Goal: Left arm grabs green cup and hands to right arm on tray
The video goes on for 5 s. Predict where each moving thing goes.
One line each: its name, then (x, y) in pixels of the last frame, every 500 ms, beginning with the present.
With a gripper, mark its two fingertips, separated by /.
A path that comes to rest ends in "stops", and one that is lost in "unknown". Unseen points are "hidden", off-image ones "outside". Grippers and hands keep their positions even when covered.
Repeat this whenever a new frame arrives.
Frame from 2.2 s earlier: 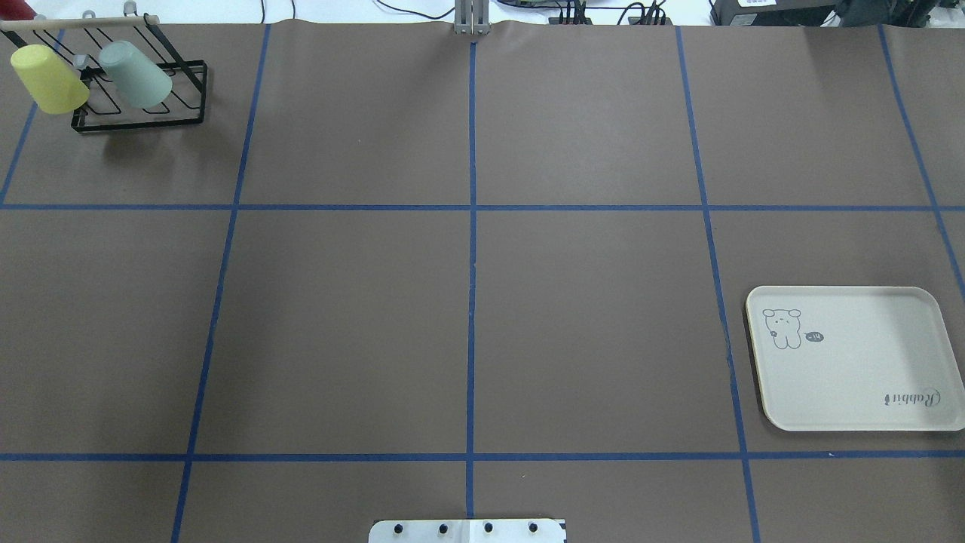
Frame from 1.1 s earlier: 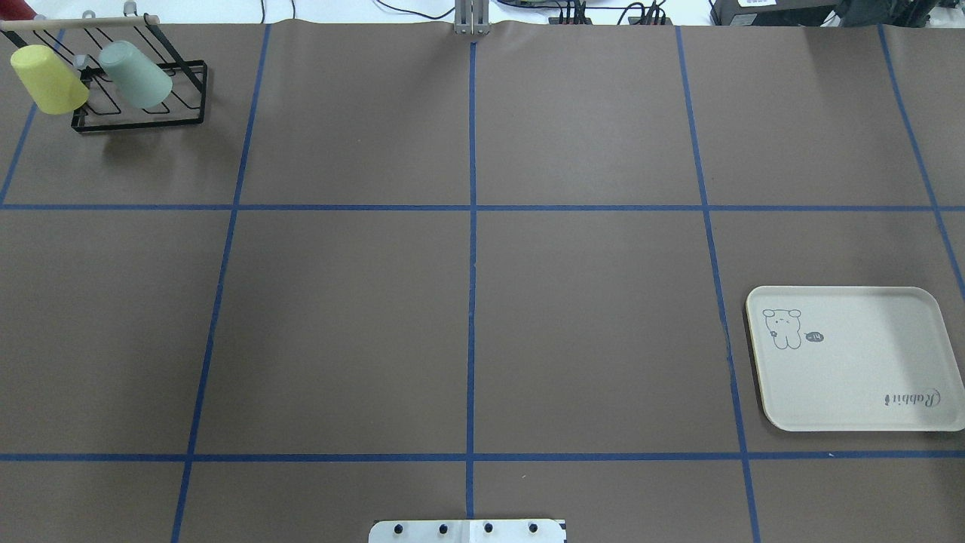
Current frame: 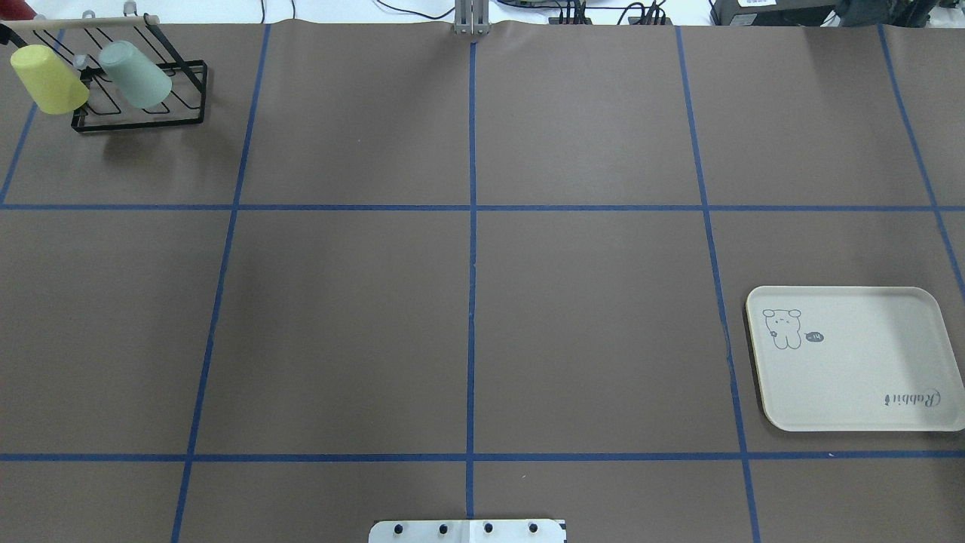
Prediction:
robot's left gripper: outside/(8, 38) (25, 2)/(77, 14) (75, 30)/(124, 41) (83, 45)/(132, 55) (86, 46)/(135, 55) (97, 48)/(146, 58) (104, 56)/(152, 66) (113, 62)/(158, 72) (111, 56)/(156, 67) stops

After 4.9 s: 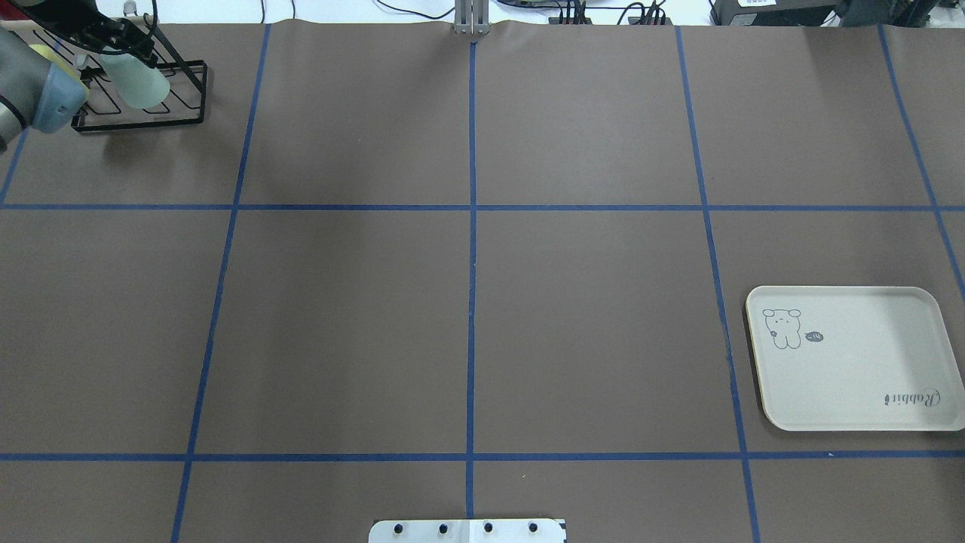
pale green cup: (134, 74) (134, 74) (134, 74) (133, 75) (132, 75) (130, 75) (130, 72) (123, 63) (87, 31) (84, 11) (137, 4)
robot's left gripper: (109, 52)/(154, 64) (111, 53)/(152, 64) (106, 49)/(147, 61) (104, 49)/(146, 61) (104, 52)/(146, 65) (104, 57)/(144, 68) (111, 53)/(146, 63) (102, 44)/(137, 54) (55, 4)/(92, 13) outside outside

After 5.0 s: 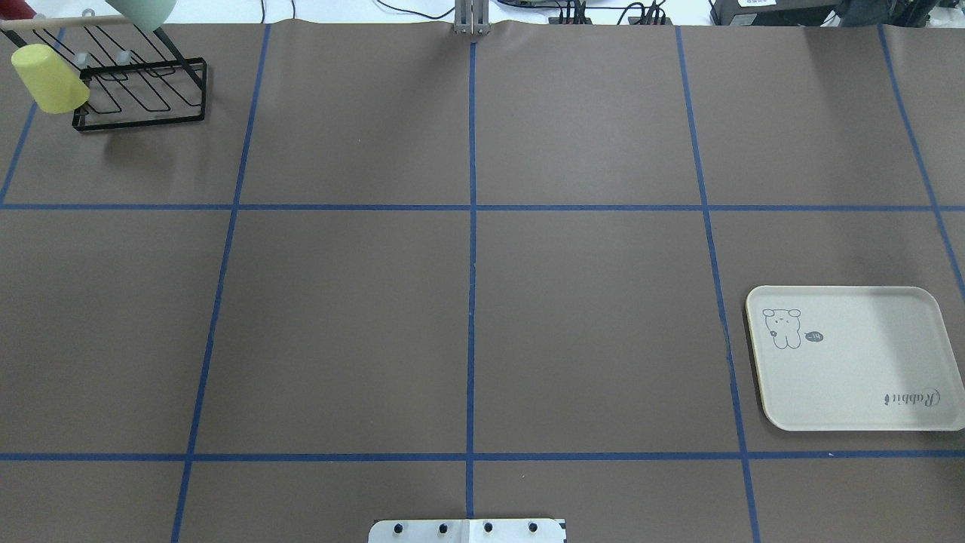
pale green cup: (140, 3) (203, 6) (241, 13) (277, 20) (312, 29) (340, 47) (374, 50) (411, 68) (448, 91) (484, 115) (490, 119)
robot's left gripper: outside outside outside (251, 3)/outside (270, 13)/outside (303, 42)/outside (356, 48)/outside (401, 57)/outside (421, 88)/(451, 15) (440, 123)/(474, 55) (446, 127)/(481, 58)
robot's right gripper: outside outside outside outside outside outside/(750, 1) outside/(663, 34) (610, 49)/(591, 98) (596, 65)/(560, 117) (587, 50)/(547, 108) (581, 50)/(542, 109)

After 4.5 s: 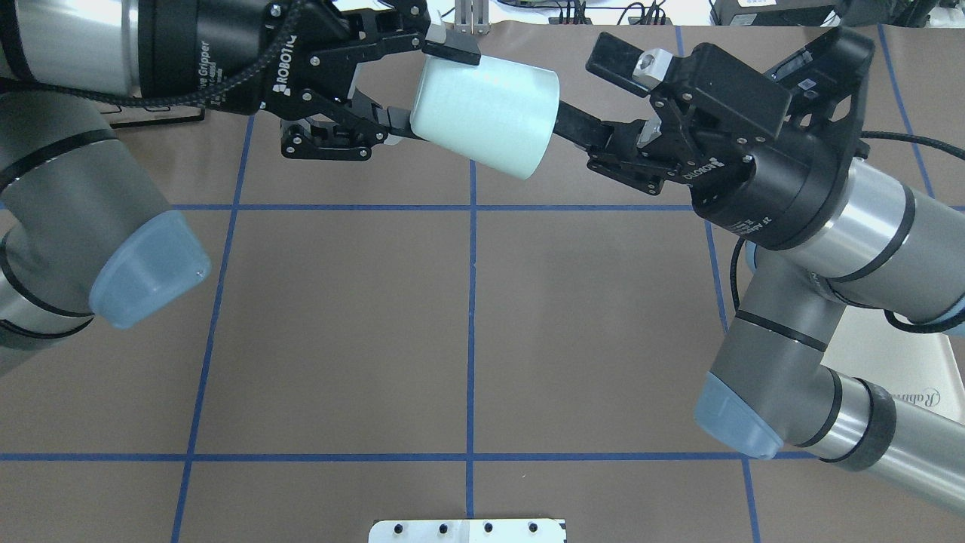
pale green cup: (484, 115) (490, 119) (495, 123) (501, 127) (505, 122) (509, 117) (519, 107) (545, 76) (621, 39) (739, 27) (871, 28)
robot's left gripper: (440, 123)/(474, 55) (446, 127)/(481, 58) (452, 131)/(487, 63) (454, 135)/(489, 67) (454, 135)/(489, 67) (444, 126)/(491, 21) (442, 114)/(486, 8) (421, 95)/outside (359, 64)/outside (282, 49)/(339, 17) (149, 6)/(220, 13)
robot's right gripper: (587, 50)/(548, 108) (581, 50)/(542, 108) (566, 61)/(532, 115) (545, 71)/(526, 104) (533, 82)/(524, 98) (528, 92)/(527, 94) (533, 88)/(532, 91) (570, 41)/(568, 43) (617, 1)/(618, 3) outside (870, 0)/(872, 1)

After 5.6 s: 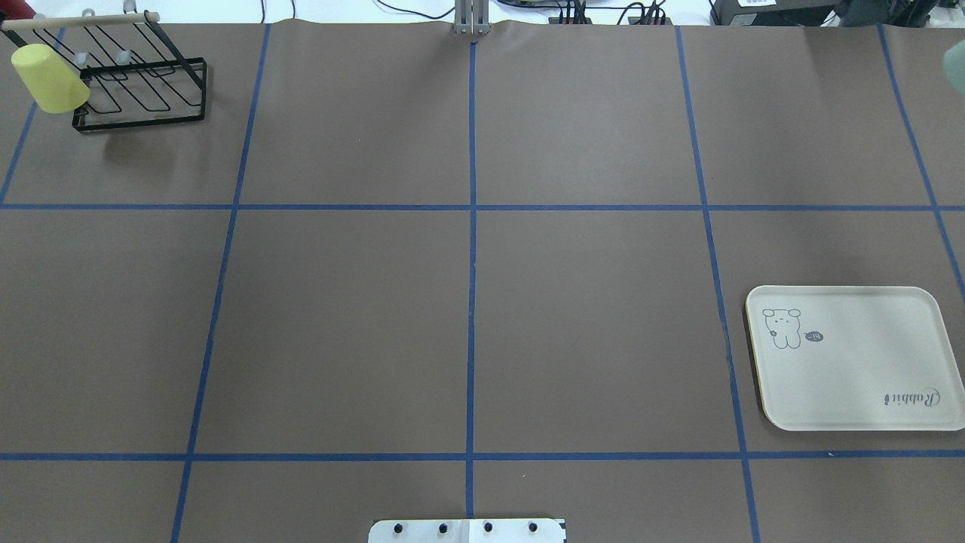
pale green cup: (957, 65) (959, 106) (952, 185) (925, 287) (907, 321) (891, 331) (876, 341) stops
robot's right gripper: outside outside (960, 214)/(962, 214) (914, 297)/(917, 297) (871, 336)/(873, 335) (859, 339)/(863, 339) (835, 333)/(865, 330) (852, 301)/(911, 297) (934, 237)/outside outside outside

